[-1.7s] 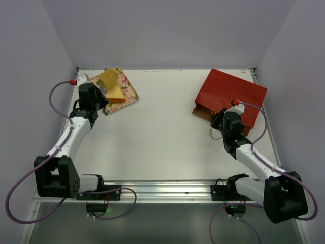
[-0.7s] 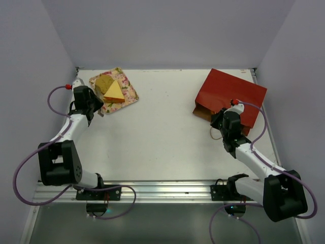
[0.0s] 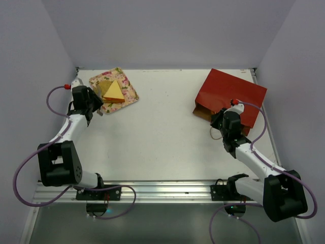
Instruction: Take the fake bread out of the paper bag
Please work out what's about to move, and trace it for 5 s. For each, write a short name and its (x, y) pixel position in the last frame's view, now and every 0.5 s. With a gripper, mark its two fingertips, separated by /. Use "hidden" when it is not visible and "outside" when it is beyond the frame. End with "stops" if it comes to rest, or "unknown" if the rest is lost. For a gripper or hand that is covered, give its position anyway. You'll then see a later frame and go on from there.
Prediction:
metal tongs: (99, 101) (106, 103) (113, 105) (125, 108) (147, 115) (168, 117) (178, 116) (179, 119) (183, 124) (190, 124) (193, 125)
robot's left gripper: (97, 103)/(101, 100) (103, 103)/(108, 100) (111, 107)/(115, 105) (121, 110)/(125, 109) (145, 118)/(149, 117) (162, 121)/(167, 120) (175, 117)/(180, 117) (173, 119)/(179, 120) (179, 127)/(184, 129) (187, 124)/(192, 125) (187, 127)/(193, 128)

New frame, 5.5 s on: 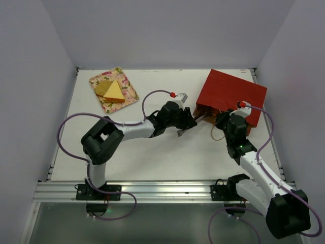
metal tongs: (196, 122) (199, 119) (200, 119) (200, 119) (201, 119) (199, 120) (191, 124) (181, 134) (167, 148) (152, 136) (137, 118)
long orange bread loaf: (220, 103) (220, 102) (221, 101) (221, 101) (221, 101) (220, 103) (215, 107) (207, 117) (195, 130) (176, 118) (157, 99)
robot's left gripper: (191, 123)/(196, 124) (195, 120)/(201, 120) (194, 120)/(200, 120) (195, 120)/(201, 120) (198, 120)/(202, 120) (197, 119)/(201, 119) (189, 124)/(192, 124) (178, 136)/(182, 137) (165, 149)/(168, 150) (146, 148)/(150, 149) (133, 132)/(137, 132)

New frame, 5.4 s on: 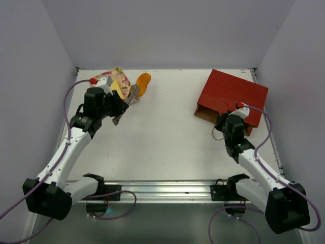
metal tongs: (126, 105) (107, 96) (95, 92) (96, 92) (96, 96) (96, 98) (87, 94) (102, 95) (102, 98) stops
long orange bread loaf: (142, 84) (118, 77) (107, 72) (109, 73) (108, 80) stops
robot's left gripper: (124, 106)/(128, 105) (105, 98)/(108, 96) (92, 94)/(95, 91) (94, 94)/(97, 91) (94, 99)/(98, 96) (92, 103)/(97, 98) (84, 99)/(90, 94) (101, 99)/(105, 96) (107, 103)/(111, 100) (99, 105)/(104, 101) (96, 103)/(100, 100)

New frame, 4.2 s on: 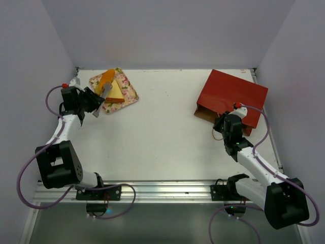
red paper bag: (232, 101) (232, 101) (232, 101) (231, 101) (231, 101) (231, 101) (228, 101) (225, 101) (225, 103) stops
metal tongs: (102, 100) (100, 101) (105, 96) (131, 108) (156, 121) (165, 124) (164, 121) (162, 122) (168, 122) (175, 121) (183, 122)
robot's left gripper: (100, 103)/(104, 100) (97, 104)/(102, 101) (100, 99)/(105, 96) (140, 114)/(144, 113) (155, 124)/(160, 125) (163, 125)/(167, 127) (159, 121)/(164, 124) (158, 122)/(163, 124) (162, 121)/(167, 124) (172, 121)/(176, 124) (185, 124)/(189, 128)
robot's right gripper: (217, 119)/(217, 119) (217, 119)/(217, 119) (216, 119)/(217, 119) (215, 119)/(216, 119) (213, 117)/(214, 118) (212, 118)/(213, 118) (204, 112)/(204, 112) (201, 100)/(201, 100) (205, 107)/(206, 107) (210, 107)/(211, 107) (210, 107)/(211, 107)

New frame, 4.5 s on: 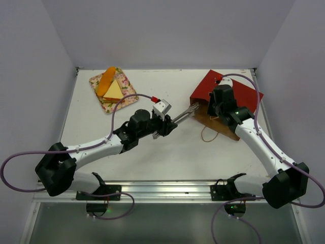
metal tongs: (176, 120) (184, 122) (192, 123) (198, 125) (199, 125) (198, 127) (200, 124) (202, 122) (204, 122) (206, 122) (208, 122)
robot's left gripper: (173, 121)/(177, 125) (186, 124)/(190, 127) (185, 124)/(190, 129) (194, 124)/(199, 128) (193, 128)/(198, 128) (192, 130)/(197, 129) (197, 125)/(201, 123) (196, 125)/(201, 123) (197, 127)/(202, 125) (201, 125)/(206, 122) (204, 125)/(208, 122)

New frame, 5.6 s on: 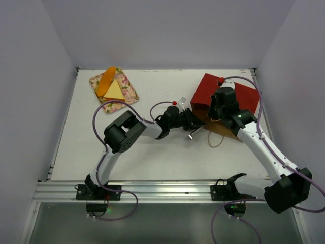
red paper bag: (225, 106) (225, 100) (226, 97) stops
metal tongs: (207, 123) (197, 120) (190, 124) (179, 126) (166, 128) (148, 124) (130, 108) (117, 95) (110, 90) (108, 91) (105, 91)
ring-shaped orange bread: hidden hidden (215, 109) (204, 108) (192, 107) (172, 101) (150, 83) (131, 72) (119, 72) (116, 75) (116, 75)
robot's left gripper: (203, 125)/(205, 124) (197, 121)/(198, 119) (189, 125)/(190, 124) (182, 131)/(183, 130) (169, 136)/(171, 135) (147, 126)/(148, 125) (128, 113)/(129, 112) (114, 93)/(116, 92) (106, 90)/(109, 88) (106, 93)/(108, 92) (103, 93)/(108, 90)
robot's right gripper: (211, 109)/(211, 109) (205, 102)/(206, 102) (204, 96)/(204, 96) (203, 95)/(204, 95) (205, 95)/(205, 95) (204, 98)/(204, 98) (202, 100)/(203, 100) (202, 102)/(202, 102) (203, 102)/(204, 102) (203, 105)/(204, 105) (203, 106)/(204, 106)

